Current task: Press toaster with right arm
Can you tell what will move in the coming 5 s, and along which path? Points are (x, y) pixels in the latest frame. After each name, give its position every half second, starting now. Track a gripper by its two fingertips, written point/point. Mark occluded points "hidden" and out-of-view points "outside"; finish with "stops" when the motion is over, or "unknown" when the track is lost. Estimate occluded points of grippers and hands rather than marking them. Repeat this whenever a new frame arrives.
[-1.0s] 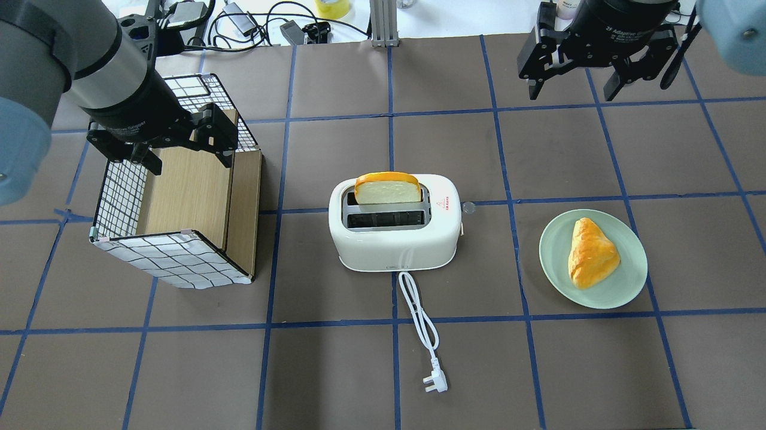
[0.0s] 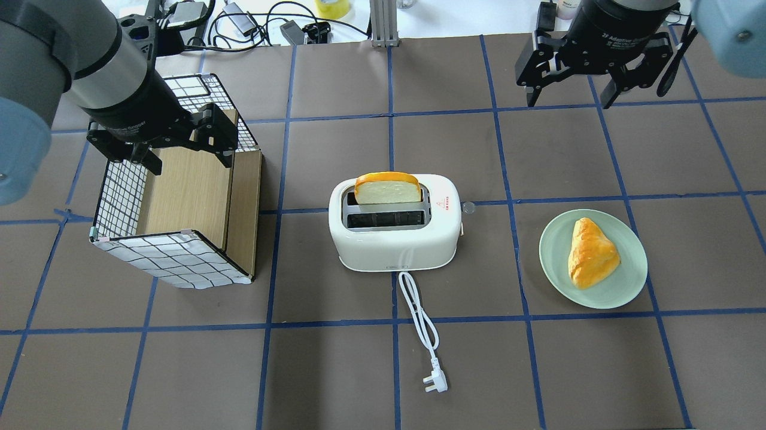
robot's right gripper: (532, 106)/(600, 106) (539, 128)/(591, 129) (550, 138)/(551, 139) (533, 147)/(534, 147) (509, 177)/(510, 177) (486, 210)/(486, 210) (474, 222)/(474, 222) stops

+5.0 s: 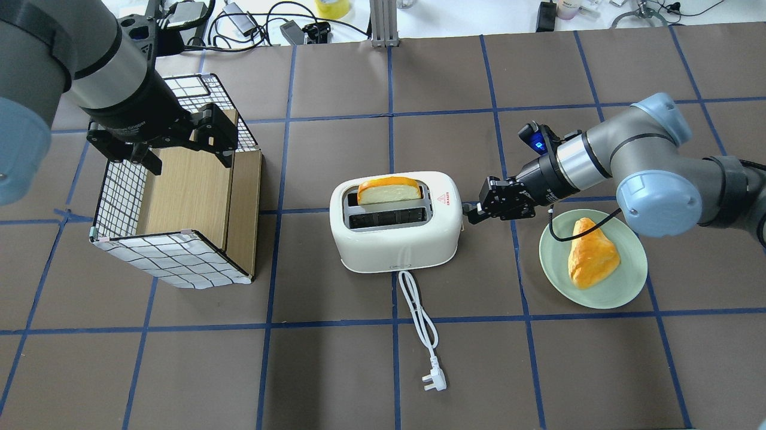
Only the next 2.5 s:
robot's right gripper: (472, 220)/(472, 220) (484, 200)/(484, 200) (527, 171)/(527, 171) (593, 133)/(604, 133) (545, 117)/(606, 113) (535, 103)/(604, 97)

